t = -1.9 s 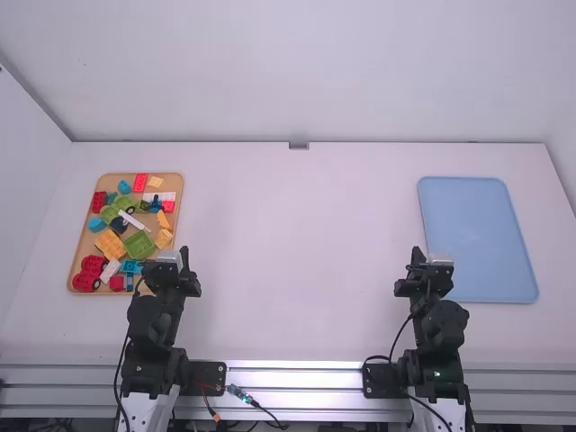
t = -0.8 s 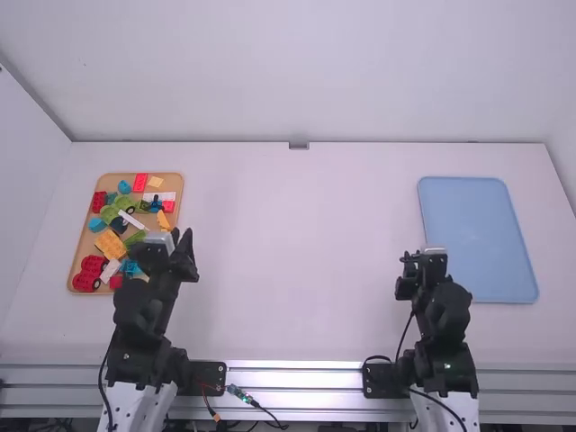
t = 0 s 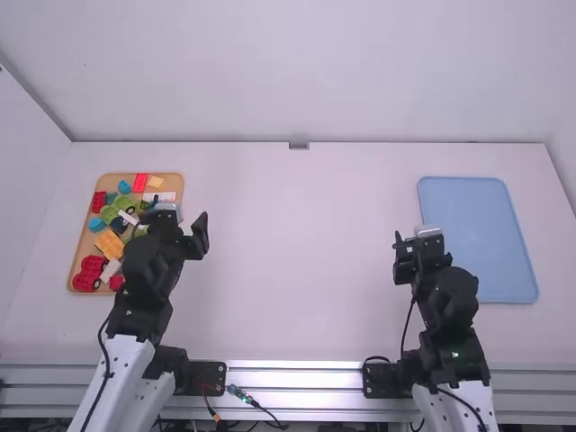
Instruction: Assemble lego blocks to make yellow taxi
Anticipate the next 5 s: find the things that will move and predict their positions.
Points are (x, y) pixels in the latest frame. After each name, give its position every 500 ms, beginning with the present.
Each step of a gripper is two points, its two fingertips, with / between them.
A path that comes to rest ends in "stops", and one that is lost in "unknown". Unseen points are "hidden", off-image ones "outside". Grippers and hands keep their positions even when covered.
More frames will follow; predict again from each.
robot's left gripper: (178, 213)/(205, 214) (182, 213)/(215, 212) (183, 214)/(220, 213) (165, 219)/(202, 210) (117, 224)/(151, 203) (92, 243)/(121, 219) (102, 255)/(127, 236) (103, 259)/(128, 238) (105, 258)/(130, 238) (108, 256)/(128, 239) (110, 256)/(127, 242)
robot's right gripper: (397, 232)/(414, 228) (394, 215)/(421, 211) (396, 178)/(439, 174) (392, 179)/(437, 179) (384, 189)/(424, 187) stops

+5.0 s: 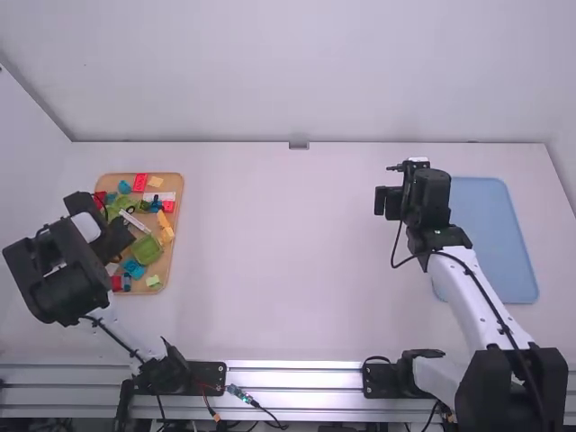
orange wheeled car base: (115, 247) (117, 222) (238, 207) (287, 262) (295, 274) stops
robot's left gripper: (110, 256)/(127, 242) (112, 224)/(130, 211) (222, 215)/(239, 226) (287, 261)/(286, 282) (285, 266)/(284, 287) (280, 262)/(277, 296) (258, 186)/(268, 225) (149, 148)/(188, 152) (138, 159)/(169, 143) (133, 171)/(160, 152) (136, 184)/(161, 164)

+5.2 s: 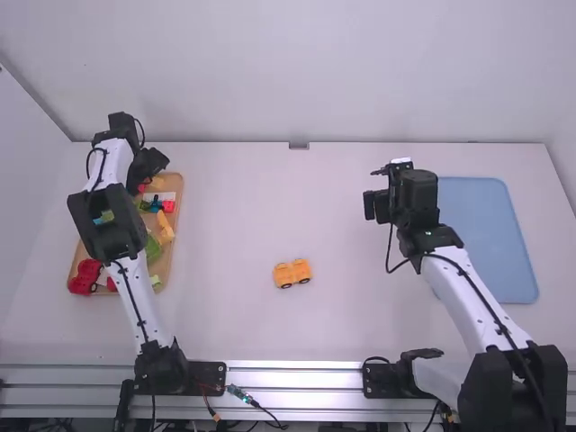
robot's left gripper: (139, 190)/(162, 167) (149, 186)/(165, 165) (154, 190)/(165, 172) (155, 189)/(162, 178) (155, 188)/(160, 181) (153, 188)/(158, 181) (150, 181)/(156, 175) (176, 172)/(183, 167) (190, 200)/(199, 196) (220, 243)/(229, 238) (232, 261)/(237, 253)

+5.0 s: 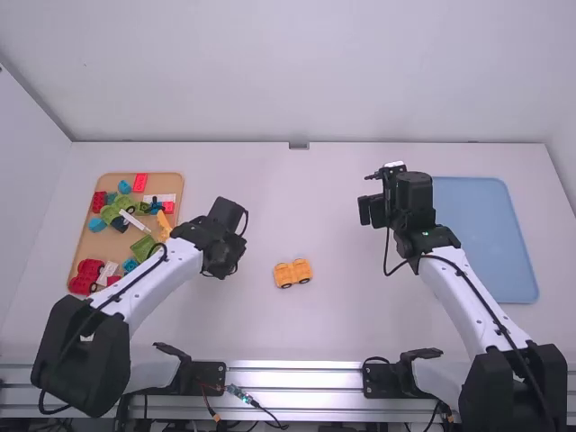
robot's left gripper: (230, 261)/(235, 252) (238, 277)/(241, 268) (245, 278)/(247, 268) (249, 280)/(251, 264) (247, 288)/(257, 254) (248, 228)/(282, 222) (241, 200)/(268, 225) (260, 228)/(252, 268) (260, 244)/(255, 281) (258, 253)/(253, 288) (258, 256)/(252, 291)
robot's right gripper: (363, 198)/(401, 190) (363, 198)/(401, 190) (363, 198)/(401, 190) (363, 198)/(401, 190) (363, 198)/(401, 190) (339, 218)/(370, 198) (321, 268)/(325, 227) (317, 272)/(321, 231) (314, 273)/(318, 239) (306, 293)/(303, 258) (301, 293)/(296, 259)

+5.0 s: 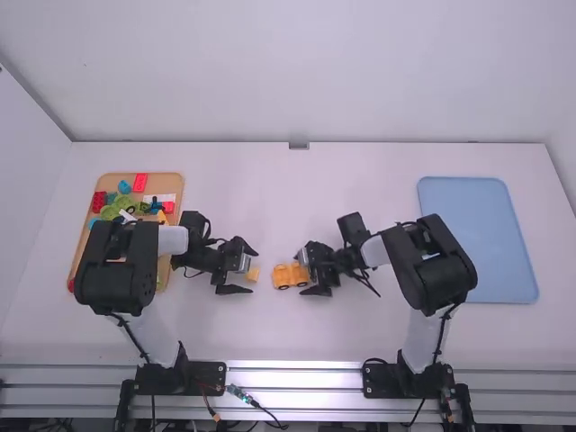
small yellow square block: (250, 274) (250, 274) (250, 274) (251, 274) (253, 273) (254, 271) (256, 263) (256, 261) (256, 261) (257, 257) (265, 256)
robot's left gripper: (258, 256)/(252, 291) (256, 256)/(251, 287) (255, 261)/(252, 287) (254, 266)/(253, 281) (255, 268)/(255, 277) (257, 267)/(257, 276) (260, 256)/(260, 266) (260, 256)/(260, 265) (260, 256)/(260, 265) (260, 256)/(261, 265) (266, 249)/(266, 258)
robot's right gripper: (301, 292)/(295, 259) (298, 289)/(294, 256) (298, 289)/(294, 256) (298, 289)/(294, 256) (297, 287)/(294, 253) (292, 292)/(289, 265) (296, 285)/(294, 262) (294, 292)/(290, 257) (288, 294)/(286, 262) (292, 280)/(292, 260) (294, 276)/(298, 256)

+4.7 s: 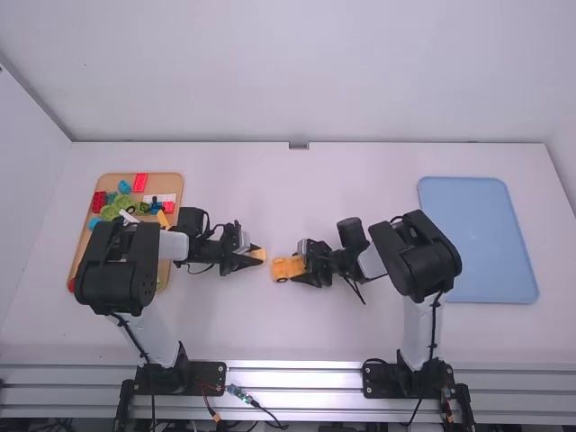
small yellow square block: (257, 255) (270, 257) (282, 262) stops
robot's left gripper: (261, 251)/(261, 260) (273, 254)/(273, 262) (285, 257)/(285, 266) (284, 257)/(284, 266) (283, 254)/(284, 269) (280, 243)/(282, 262) (282, 257)/(282, 257) (281, 263)/(281, 263) stops

